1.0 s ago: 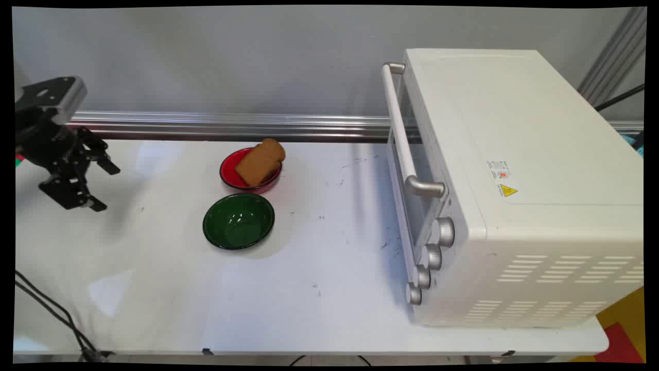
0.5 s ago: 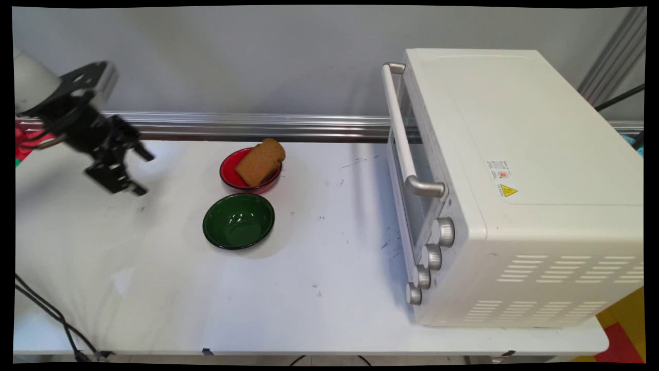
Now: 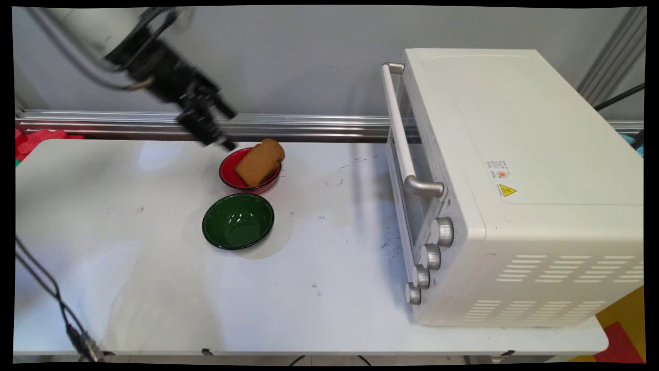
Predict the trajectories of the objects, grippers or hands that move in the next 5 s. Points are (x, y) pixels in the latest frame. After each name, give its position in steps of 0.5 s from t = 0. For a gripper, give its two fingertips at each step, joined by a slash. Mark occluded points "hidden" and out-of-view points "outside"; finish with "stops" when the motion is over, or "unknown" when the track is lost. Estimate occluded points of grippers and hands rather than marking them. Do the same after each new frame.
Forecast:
white toaster oven door with glass window: (410, 166) (410, 166) (410, 166) (410, 166) (410, 166) (410, 166) (408, 166) (394, 167) (381, 169) (364, 175) (349, 184)
black robot gripper: (232, 147)/(234, 115) (307, 114)/(303, 83) (357, 91)/(351, 62) (379, 83)/(370, 60) (390, 90)/(380, 72) (404, 103)/(394, 88) (413, 116)/(404, 104) (388, 132)/(380, 121) (364, 149)/(357, 138) (337, 165)/(333, 154) (312, 176)/(312, 165)

